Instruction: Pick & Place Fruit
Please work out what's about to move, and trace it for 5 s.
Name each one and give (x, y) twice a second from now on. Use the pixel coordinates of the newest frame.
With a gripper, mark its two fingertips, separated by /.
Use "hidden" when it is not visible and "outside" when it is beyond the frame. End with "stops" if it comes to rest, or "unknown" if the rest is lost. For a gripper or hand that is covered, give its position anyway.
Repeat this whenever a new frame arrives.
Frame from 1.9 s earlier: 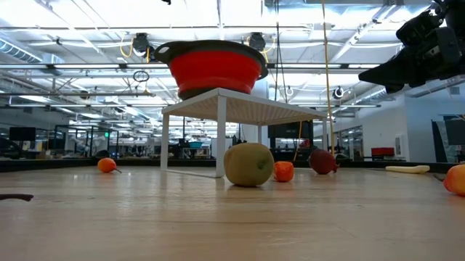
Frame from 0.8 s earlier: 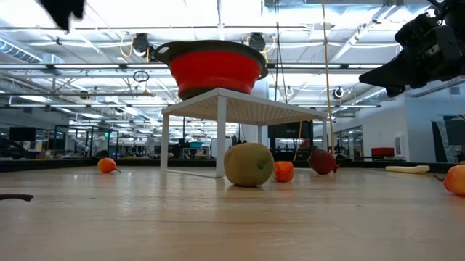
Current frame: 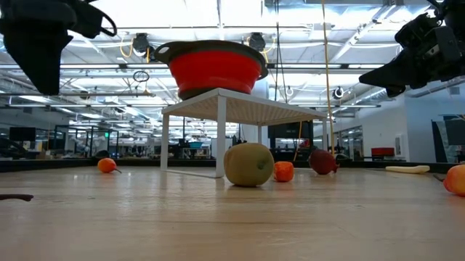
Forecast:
small orange pear: (107, 165) (107, 165) (107, 165) (107, 165) (107, 165) (107, 165) (107, 165) (107, 165) (109, 165) (97, 162) (95, 126)
robot's left gripper: (47, 98)/(53, 97) (53, 120)/(58, 117) (83, 139)/(88, 135) (103, 140)/(109, 135) (109, 152)/(115, 147) (113, 161)/(115, 159) (113, 168)/(113, 168) (115, 173)/(115, 173) (115, 174)/(114, 173) (105, 171)/(106, 170) (93, 142)/(98, 140)

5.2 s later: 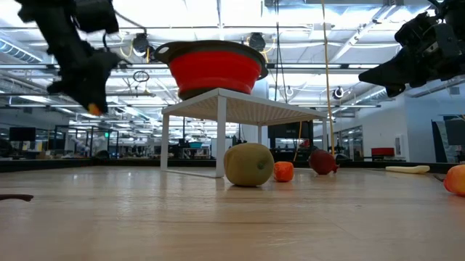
small orange pear: (95, 109) (126, 44) hidden hidden hidden hidden hidden hidden hidden hidden hidden
robot's left gripper: (102, 115)/(108, 112) (132, 48)/(137, 43) outside outside outside outside outside outside outside outside outside

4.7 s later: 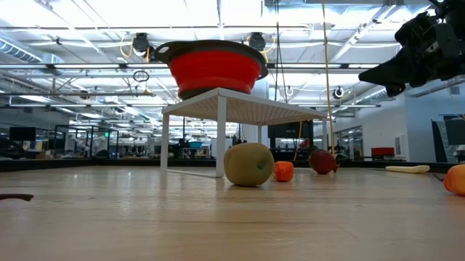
small orange pear: hidden hidden (220, 26) (211, 36) hidden hidden hidden hidden hidden hidden hidden
robot's left gripper: outside outside (222, 32)/(230, 26) (213, 43)/(221, 37) (206, 52)/(211, 48) (209, 69)/(215, 66) (206, 63)/(215, 56) (200, 12)/outside outside outside outside

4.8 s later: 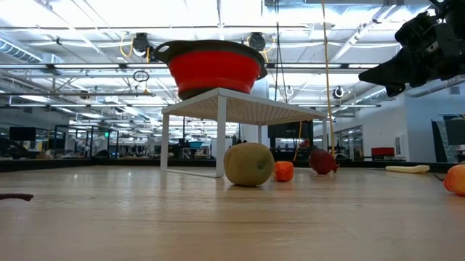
red-orange pear with dark stem: (6, 197) (6, 197) (6, 197) (6, 197) (6, 197) (6, 197) (7, 199) (9, 201) (7, 122) hidden hidden

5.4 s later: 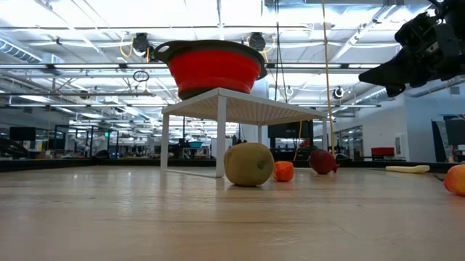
robot's left gripper: outside outside outside outside outside outside outside outside outside outside (240, 0)/outside
robot's right gripper: (360, 79)/(360, 79) (357, 65)/(357, 65) stops

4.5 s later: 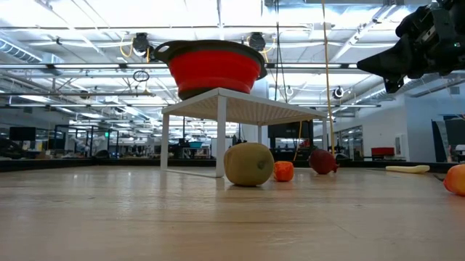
robot's left gripper: outside (240, 0)/outside (210, 41)/(218, 37) (208, 63)/(216, 60) (209, 82)/(217, 80) (209, 82)/(217, 79) (208, 82)/(218, 79) (201, 75)/(222, 66) (198, 38)/(210, 29) (198, 4)/(199, 4) outside
robot's right gripper: (358, 67)/(358, 67) (358, 67)/(358, 67) (358, 67)/(358, 67) (359, 73)/(359, 73) (359, 74)/(359, 74) (359, 74)/(359, 74) (359, 74)/(359, 74) (359, 74)/(359, 74) (359, 74)/(359, 74) (361, 72)/(361, 72) (367, 65)/(367, 65)

